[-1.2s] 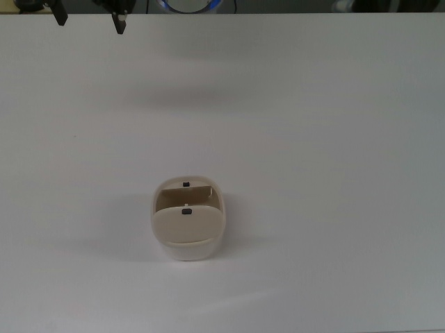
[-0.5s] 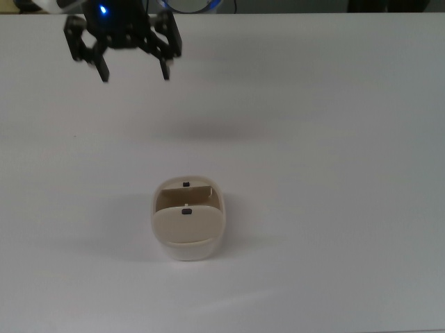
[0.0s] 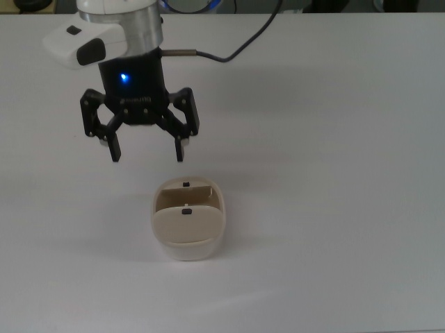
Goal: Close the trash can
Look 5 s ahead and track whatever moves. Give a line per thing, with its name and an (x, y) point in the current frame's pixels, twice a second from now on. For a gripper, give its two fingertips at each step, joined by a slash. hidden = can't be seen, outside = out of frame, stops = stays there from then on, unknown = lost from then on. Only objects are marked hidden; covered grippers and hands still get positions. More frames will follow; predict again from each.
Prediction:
cream trash can lid: (188, 224) (188, 224) (188, 224) (188, 217) (188, 212) stops
gripper: (118, 159)/(177, 159) (138, 197)/(189, 197) (163, 225)/(183, 226) (174, 219)/(174, 219) (181, 202)/(181, 202) (185, 198)/(186, 197) (187, 197)/(187, 197) (184, 195)/(188, 195) (147, 147)/(182, 148) (111, 69)/(166, 74) (110, 63)/(164, 68)

